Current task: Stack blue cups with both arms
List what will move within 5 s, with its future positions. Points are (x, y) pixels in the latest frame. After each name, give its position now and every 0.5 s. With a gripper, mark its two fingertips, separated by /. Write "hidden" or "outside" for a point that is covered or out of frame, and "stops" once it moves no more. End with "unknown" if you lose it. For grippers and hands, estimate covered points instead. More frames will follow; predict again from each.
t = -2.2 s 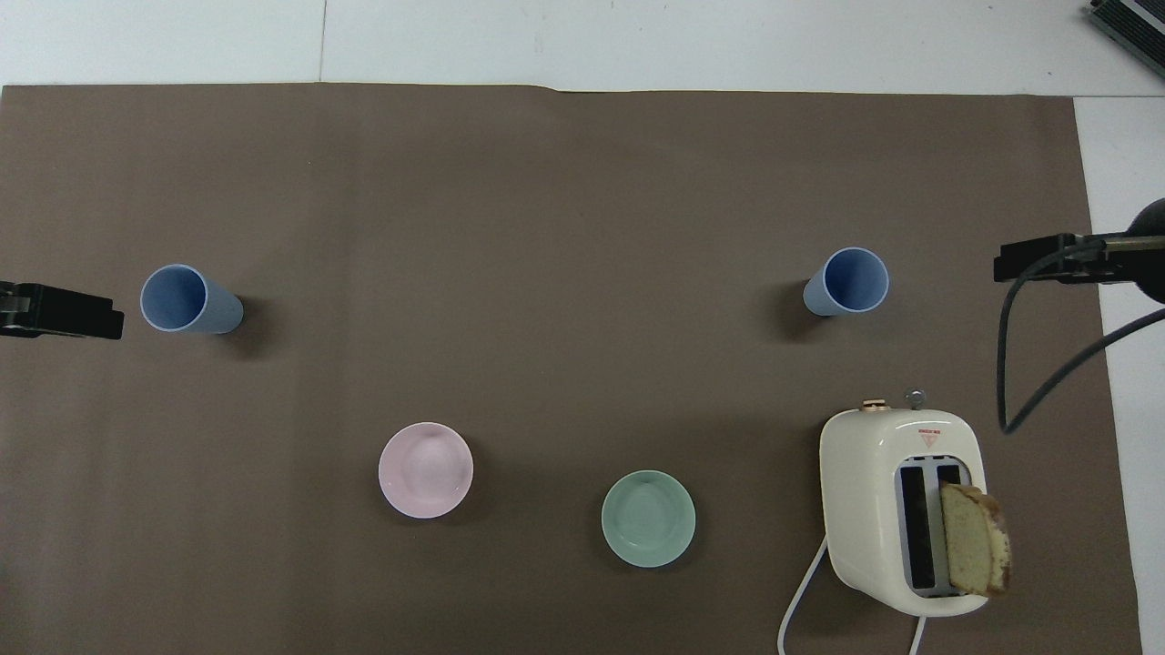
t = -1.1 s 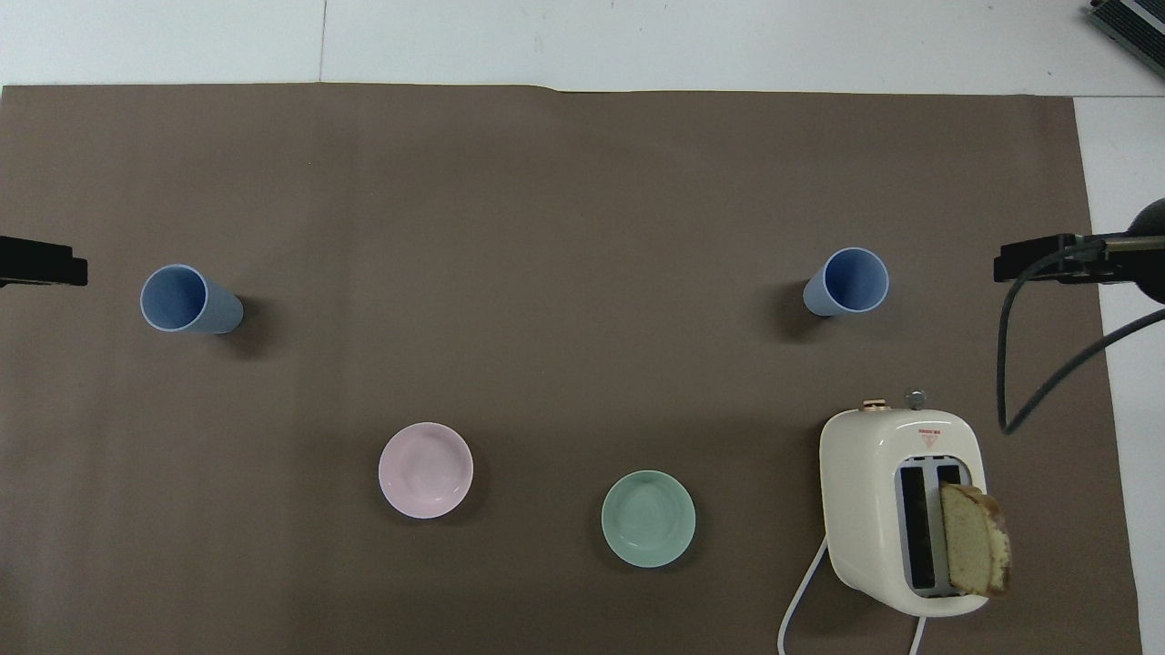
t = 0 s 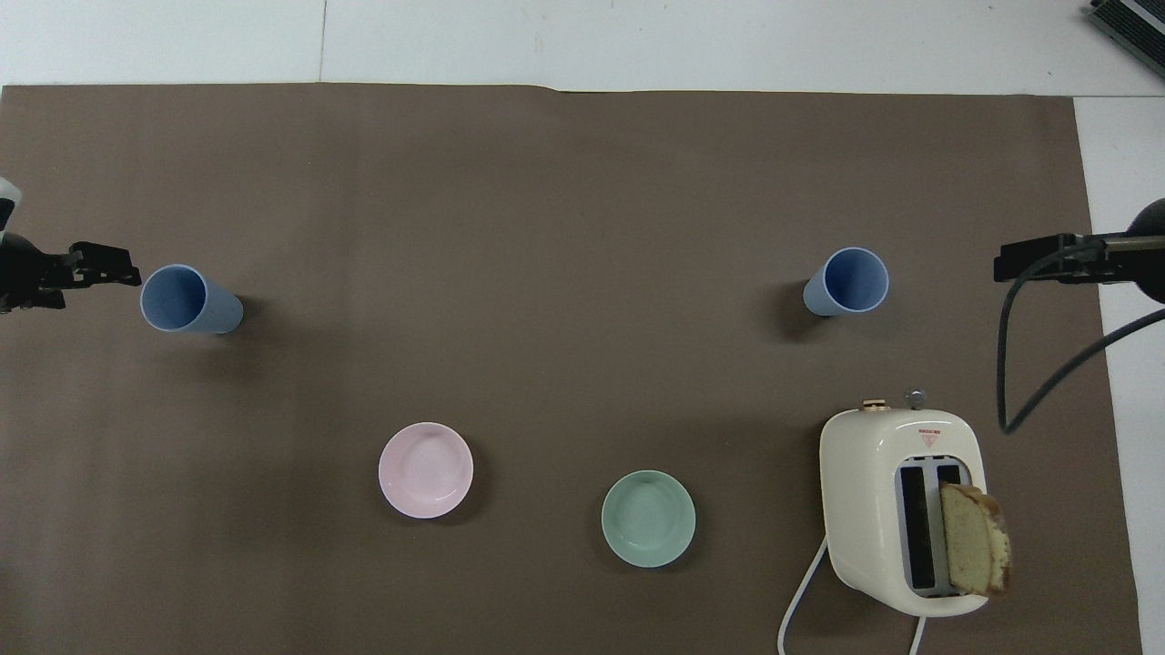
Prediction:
blue cup: (189, 300) (189, 300) (188, 294) (190, 252) (272, 209) (437, 238) (536, 271) (555, 280) stops
robot's left gripper: (148, 290)/(79, 312) (161, 292)/(104, 312) (159, 291)/(132, 300) (136, 256)/(133, 257) (226, 203)/(223, 205) (409, 245)/(405, 246) (507, 273)/(504, 274) (523, 278)/(520, 279) (534, 270)/(492, 282) (438, 229)/(363, 249) (289, 233)/(202, 242)
robot's right gripper: (1102, 271)/(1002, 269) (1102, 271)/(1002, 269) (1102, 271)/(1002, 269) (1102, 271)/(1002, 269) (1102, 271)/(1002, 269) (1102, 271)/(1002, 269) (1102, 271)/(1002, 269) (1102, 271)/(1002, 269) (1102, 271)/(1002, 269) (1070, 273)/(974, 272) (966, 261)/(892, 259)

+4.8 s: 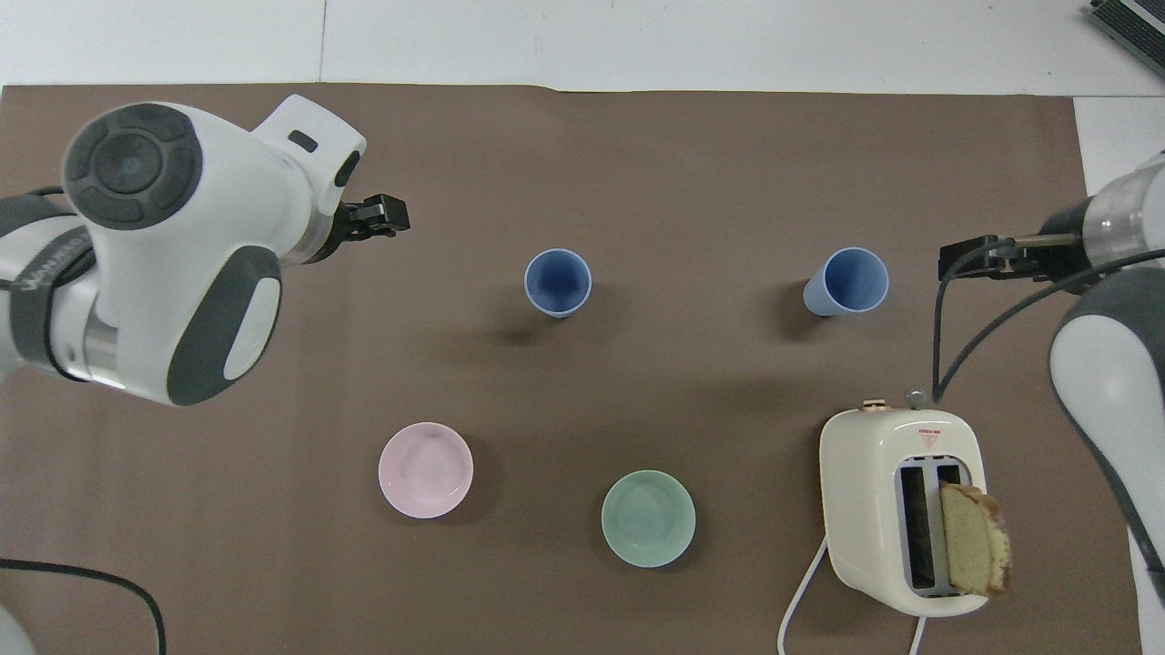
blue cup: (846, 284) (846, 284) (846, 284) (846, 284) (843, 282) (774, 249) (690, 237) (608, 248) (561, 254) (559, 259) (562, 268)
robot's left gripper: (344, 225)/(262, 240) (202, 252)/(110, 255) (128, 294)/(21, 292) (101, 334)/outside (87, 340)/outside (94, 339)/outside stops
robot's right gripper: (1002, 269)/(920, 268) (942, 260)/(871, 259) (918, 272)/(851, 272) (897, 283)/(842, 283) (863, 268)/(859, 268) (818, 246)/(814, 246) (720, 235)/(716, 235) (622, 263)/(619, 263) (599, 256)/(595, 256) (597, 261)/(593, 261) (599, 272)/(596, 272)

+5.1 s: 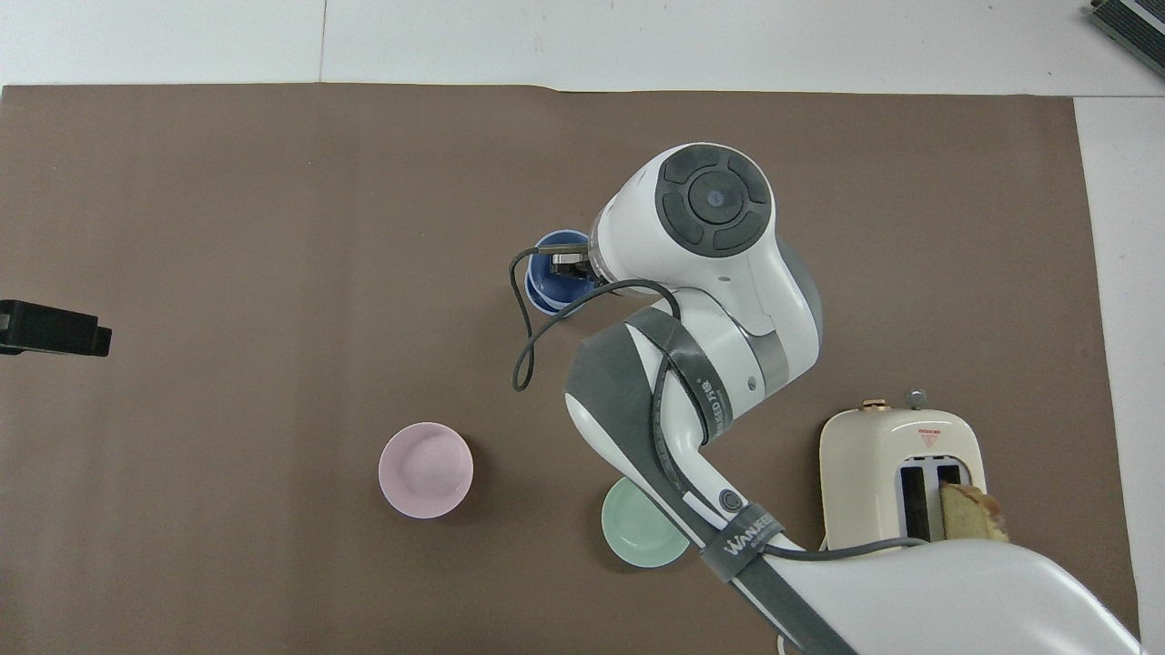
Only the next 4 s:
robot's right gripper: (599, 272)/(596, 272) (594, 268)/(590, 267) (593, 270)/(589, 270) (628, 267)/(572, 264) (715, 231)/(641, 222) (837, 230)/(751, 228) (994, 239)/(897, 239) (1044, 254)/(941, 260) (1051, 258)/(948, 263)

